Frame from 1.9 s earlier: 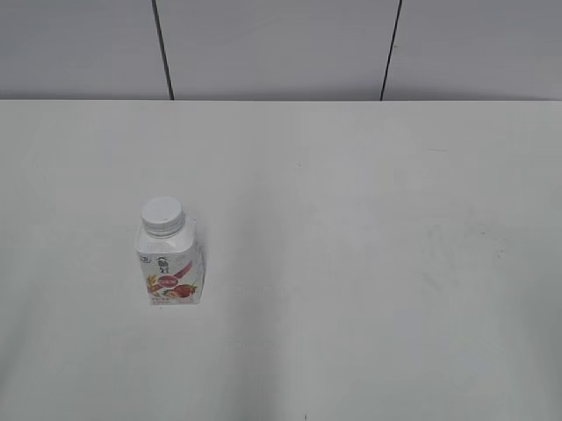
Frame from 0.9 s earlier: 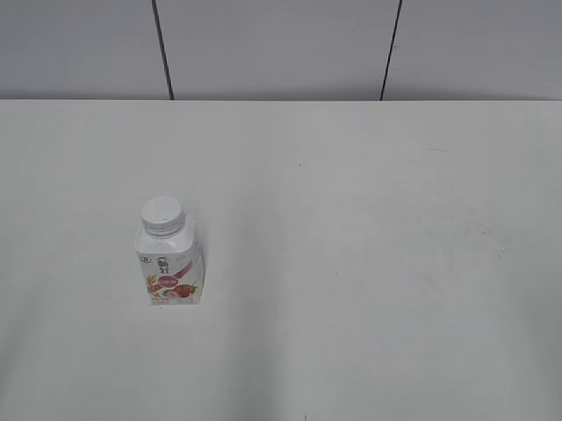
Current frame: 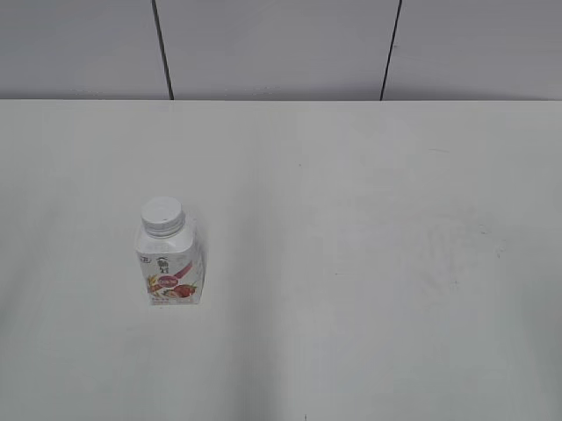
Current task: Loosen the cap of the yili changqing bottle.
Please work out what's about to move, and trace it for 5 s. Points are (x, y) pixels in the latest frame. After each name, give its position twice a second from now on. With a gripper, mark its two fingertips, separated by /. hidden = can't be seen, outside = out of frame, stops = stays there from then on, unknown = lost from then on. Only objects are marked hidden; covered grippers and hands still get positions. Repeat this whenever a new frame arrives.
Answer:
white Yili Changqing yogurt bottle: (170, 258) (170, 258) (170, 258) (170, 258) (170, 258) (170, 258) (170, 258) (170, 258) (171, 258) (174, 256) (240, 240)
white screw cap: (162, 213) (162, 213) (162, 213) (162, 213) (162, 213) (162, 213) (162, 213) (162, 213) (163, 212) (166, 209) (236, 194)
robot's left gripper: outside outside outside (36, 211)/(75, 227) (65, 245)/(90, 271) (95, 234)/(107, 273) (132, 252)/(132, 290) (165, 256)/(162, 292) (183, 262)/(178, 297) (183, 265)/(180, 288) (254, 243)/(252, 268)

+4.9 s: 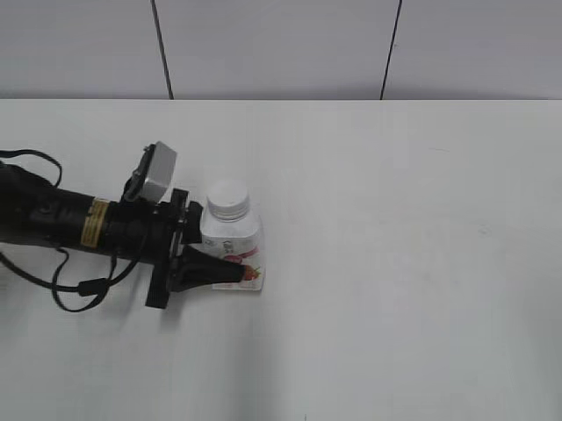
white Yili Changqing yogurt bottle: (233, 241) (278, 232) (278, 239) stops
white screw cap: (227, 196) (278, 188) (278, 196) stops
robot's left gripper: (239, 251)/(237, 276) (284, 235)/(286, 260) (285, 245)/(287, 268) stops
robot's right gripper: outside outside outside outside outside outside outside (337, 131)/(383, 145) (251, 156)/(293, 168) (258, 161)/(299, 171) (254, 183)/(294, 191)

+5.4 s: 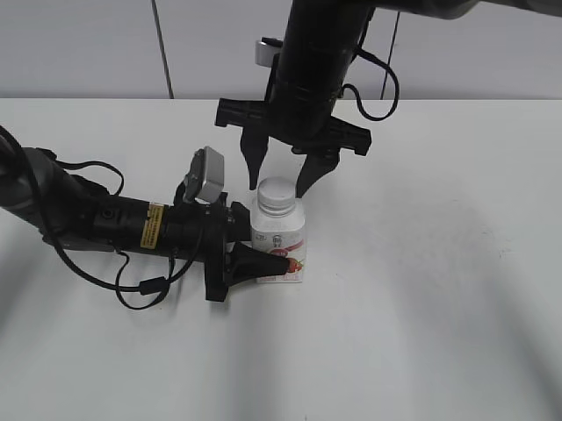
white screw cap: (277, 193) (277, 193) (278, 193) (278, 193) (280, 194) (280, 194) (281, 194) (283, 181) (297, 156) (375, 167) (490, 211)
robot's right gripper: (253, 185)/(293, 192) (252, 187)/(293, 194) (254, 194)/(295, 200) (253, 201)/(294, 207) (256, 203)/(293, 205) (266, 211)/(289, 196) (278, 213)/(287, 190) (282, 198)/(288, 174) (285, 175)/(296, 151) (360, 153)/(386, 143) (465, 214)/(495, 215)

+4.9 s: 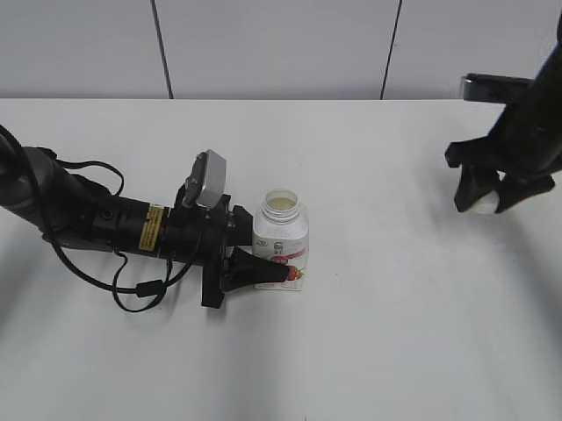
white screw cap: (482, 202) (496, 218) (493, 228) (488, 242) stops
robot's left gripper: (287, 250)/(288, 273) (287, 250)/(288, 273) (287, 250)/(288, 273) (287, 250)/(288, 273) (287, 250)/(288, 273) (292, 231)/(292, 267) (294, 193)/(293, 232) (274, 107)/(285, 143) (66, 36)/(116, 56) (26, 125)/(84, 126) outside/(49, 173)
robot's right gripper: (453, 203)/(484, 203) (477, 218)/(508, 220) (473, 239)/(503, 241) (470, 244)/(504, 246) (461, 234)/(503, 239) (455, 212)/(497, 219) (455, 192)/(496, 199) (463, 162)/(506, 169) (474, 142)/(519, 150) (501, 140)/(549, 143) (534, 160)/outside

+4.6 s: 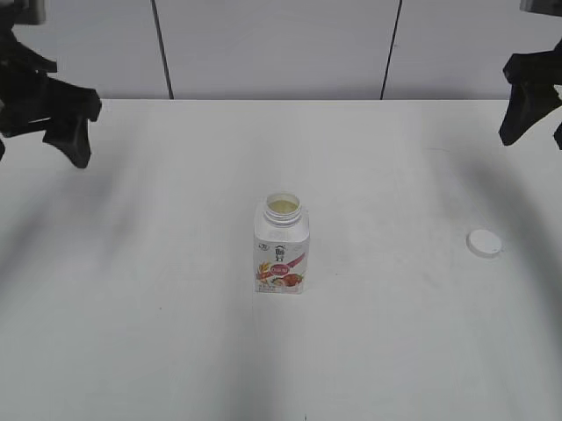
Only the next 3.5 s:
robot's left gripper: (14, 148)/(74, 151) outside/(24, 168) outside outside stops
robot's right gripper: (507, 141)/(555, 144) (559, 191)/outside outside outside stops

